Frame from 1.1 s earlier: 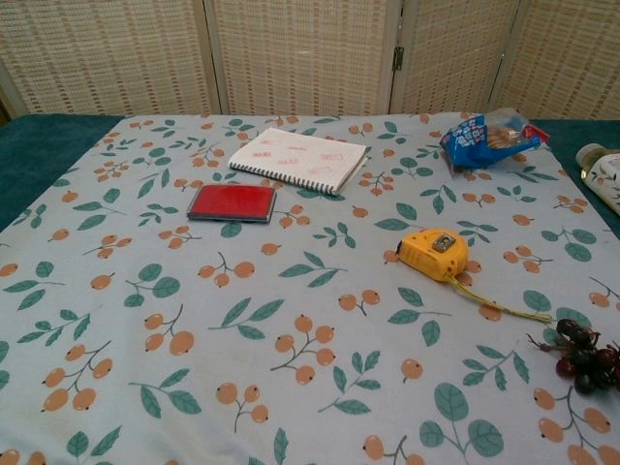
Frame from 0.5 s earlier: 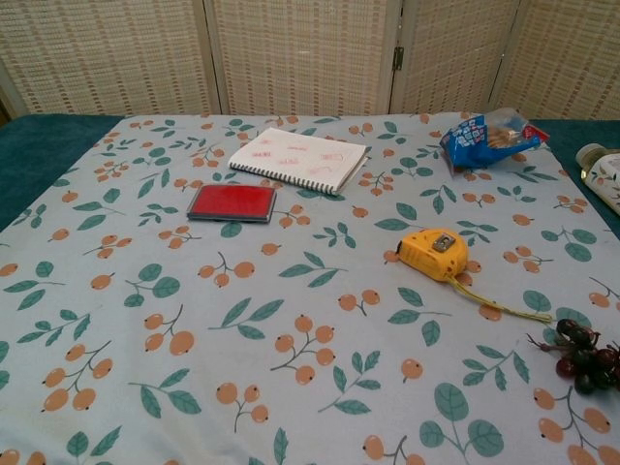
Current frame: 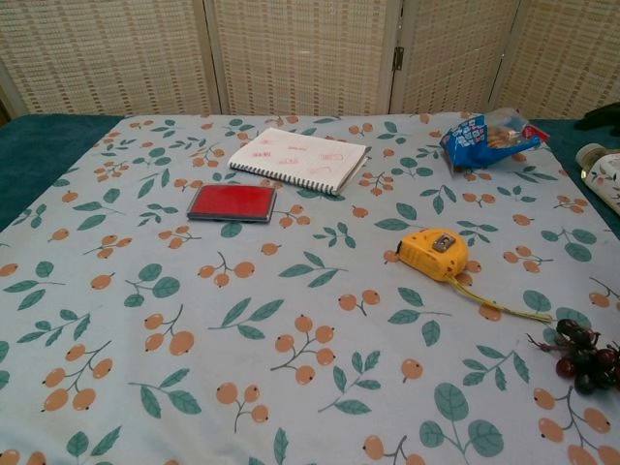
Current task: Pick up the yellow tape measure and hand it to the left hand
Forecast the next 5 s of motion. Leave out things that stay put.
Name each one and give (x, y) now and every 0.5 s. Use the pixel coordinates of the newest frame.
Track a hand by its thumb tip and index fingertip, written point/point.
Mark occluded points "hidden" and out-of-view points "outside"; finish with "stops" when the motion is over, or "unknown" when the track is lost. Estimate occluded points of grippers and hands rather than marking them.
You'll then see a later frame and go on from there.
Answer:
yellow tape measure: (433, 254) (433, 254) (433, 254) (437, 251) (446, 252) (444, 251) (443, 249) (427, 228) (335, 172) (265, 152) (249, 154)
right robot hand: (618, 221)/(575, 126) (474, 272)/(425, 171) (434, 267)/(398, 177) (443, 269)/(410, 185) (462, 269)/(424, 187) (451, 273)/(418, 212) (448, 269)/(422, 227) (428, 249)/(410, 203) (333, 191)/(327, 145) (258, 170)/(267, 122) (240, 171)/(250, 123)
left robot hand: outside outside outside outside outside outside outside outside (62, 150)/(81, 17) (201, 148)/(231, 16) (239, 147)/(268, 22)

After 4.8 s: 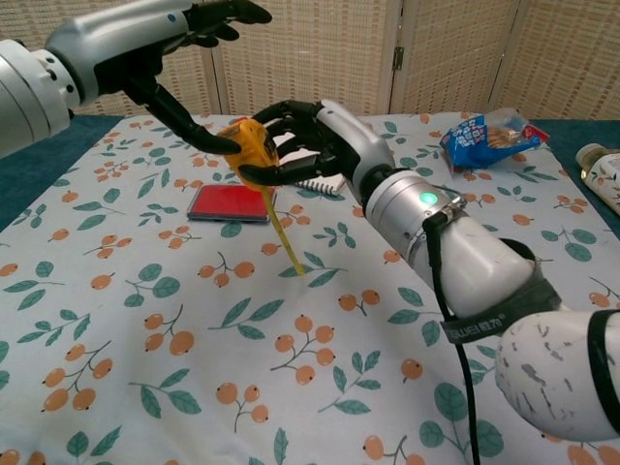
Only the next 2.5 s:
yellow tape measure: (249, 153) (248, 156) (249, 158) (257, 156) (263, 152) (284, 153)
right robot hand: (240, 171)/(251, 122) (239, 173)/(249, 125) (242, 175)/(252, 128) (250, 172)/(260, 125) (256, 169)/(266, 123) (278, 169)/(286, 123)
left robot hand: (238, 148)/(269, 18) (239, 146)/(267, 29) (236, 139)/(263, 33) (227, 117)/(259, 52) (226, 113)/(241, 92) (214, 93)/(221, 88)

